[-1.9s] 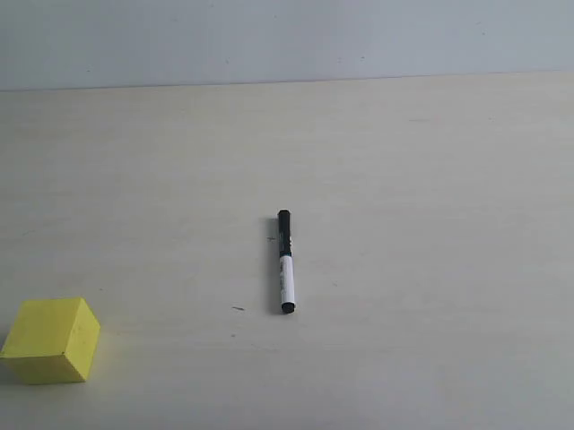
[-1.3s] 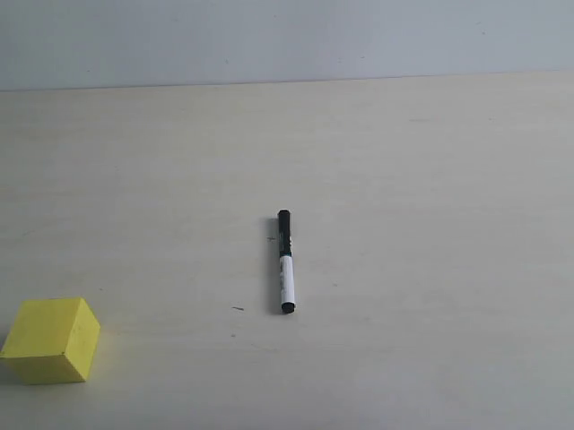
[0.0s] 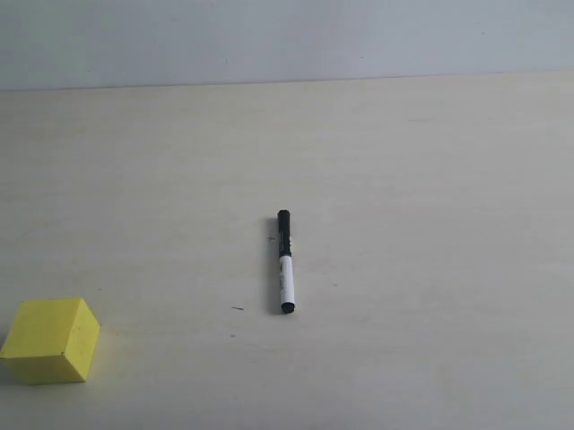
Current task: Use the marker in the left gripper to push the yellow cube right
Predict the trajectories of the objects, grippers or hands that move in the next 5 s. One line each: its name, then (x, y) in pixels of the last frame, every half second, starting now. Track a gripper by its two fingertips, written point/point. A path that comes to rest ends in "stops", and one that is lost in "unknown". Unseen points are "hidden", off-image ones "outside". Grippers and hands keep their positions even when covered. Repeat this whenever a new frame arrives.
robot's left gripper: outside (200, 106)/(201, 106) (240, 164)/(294, 168) (257, 242)/(311, 237) (269, 291)/(322, 285) (266, 291)/(318, 287) (276, 269)/(325, 266) (263, 262)/(312, 259) (265, 275)/(315, 276) (265, 276)/(315, 276) (283, 273)/(299, 276)

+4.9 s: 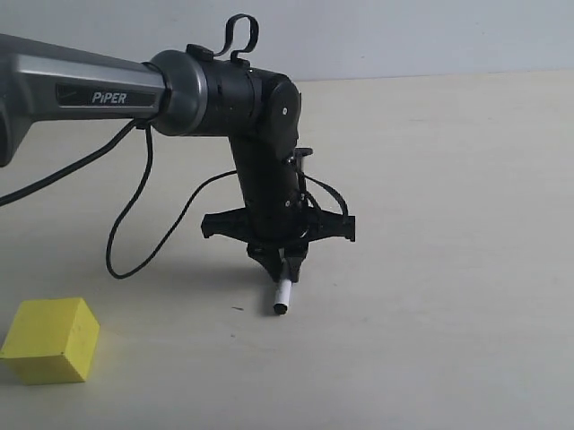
black and white marker: (287, 262) (247, 213) (95, 204) (22, 247) hidden hidden hidden hidden (0, 339) (0, 352) (1, 348)
yellow cube: (51, 341) (51, 341) (51, 341) (51, 341) (51, 341) (51, 341) (51, 341) (51, 341) (98, 336) (104, 335) (115, 332)
robot's left gripper: (281, 277)/(298, 278) (224, 222)/(236, 233) (73, 204)/(81, 224) outside outside outside outside outside outside outside outside

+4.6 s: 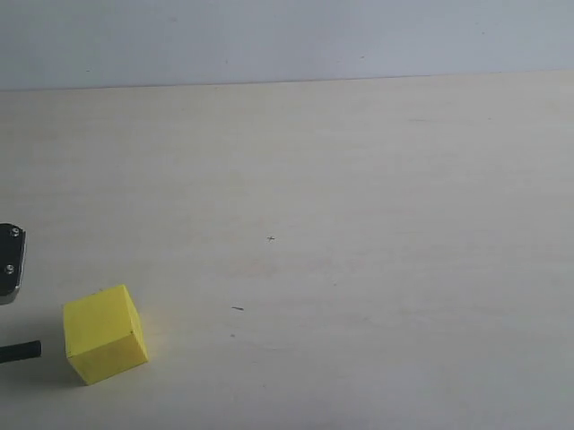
black and white marker: (0, 355) (1, 346) (1, 338) (6, 332) (27, 332) (103, 311) (141, 296) (135, 293) (170, 305) (166, 300) (178, 309)
yellow cube: (105, 335) (117, 331) (129, 327) (149, 323) (198, 322) (246, 317) (278, 314) (287, 316) (298, 322) (300, 323) (307, 324)
robot's left gripper: outside outside outside (0, 322)/outside (9, 330)/(4, 348) (39, 329)/(33, 348) (106, 293)/(101, 311) (135, 283)/(130, 301) (179, 305)/(171, 325) (152, 290)/(149, 309) (177, 305)/(172, 324)

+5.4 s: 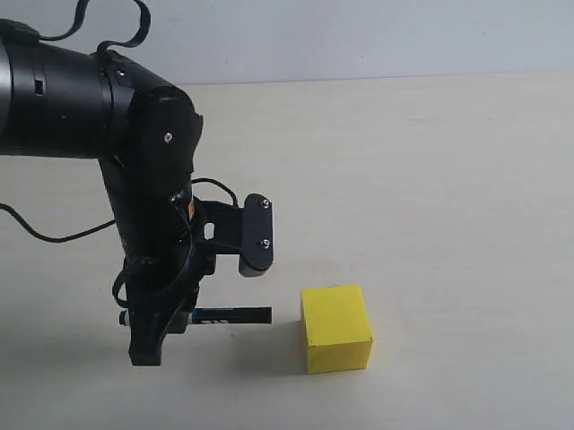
black and white marker: (196, 316) (195, 326) (164, 332) (192, 330) (220, 322) (230, 298) (282, 350) (252, 331) (311, 344) (297, 335) (328, 331)
yellow cube: (335, 329) (335, 329) (335, 329) (335, 329) (345, 329) (381, 332) (392, 338) (393, 338) (427, 343) (427, 343) (438, 343)
robot's left gripper: (178, 312)/(174, 331) (175, 326)/(174, 344) (148, 333)/(148, 353) (185, 316)/(184, 335) (219, 319)/(217, 339) (214, 299)/(214, 317) (261, 344)/(259, 366) (235, 327)/(232, 348) (291, 337)/(289, 358) (258, 336)/(259, 357) (308, 328)/(309, 348)

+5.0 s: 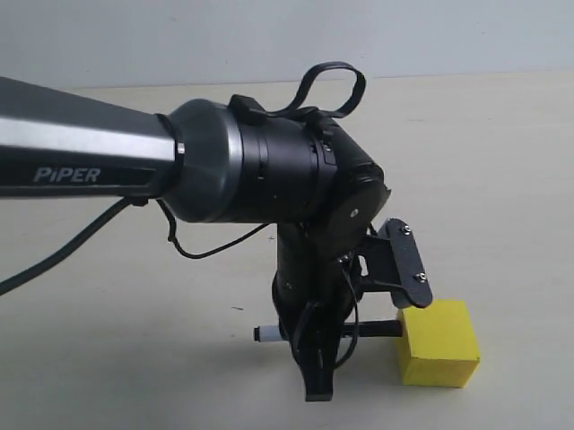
black and white marker: (328, 331) (286, 317) (320, 323) (354, 329) (376, 335) (367, 331) (360, 328) (360, 328) (371, 334) (388, 365) (400, 359)
yellow cube: (438, 343) (450, 343) (465, 344) (480, 344) (492, 345) (492, 345) (494, 345) (504, 344) (509, 343) stops
robot's left gripper: (308, 328)/(309, 348) (268, 315)/(269, 335) (350, 320)/(349, 342) (321, 339)/(322, 361) (356, 329)/(358, 351) (326, 327)/(327, 349) (353, 318)/(355, 339) (340, 315)/(342, 336) (344, 329)/(347, 350) (383, 371)/(385, 394) (358, 324)/(358, 345)

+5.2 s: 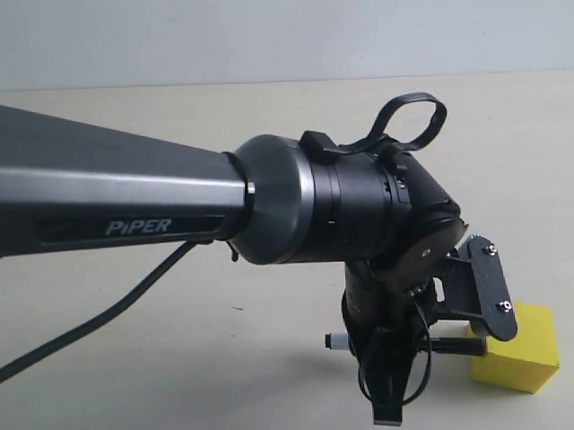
black and white marker: (405, 344) (389, 348) (279, 187) (229, 190) (255, 231) (269, 246) (265, 255) (262, 260) stops
robot's left gripper: (386, 342)/(387, 365) (368, 341)/(369, 363) (258, 198)/(272, 210) (215, 204)/(231, 213) (251, 265)/(269, 266) (272, 261)/(289, 259) (259, 271)/(276, 268) (251, 277)/(285, 272) (249, 241)/(252, 241) (156, 294)/(156, 295) (85, 328)/(85, 328)

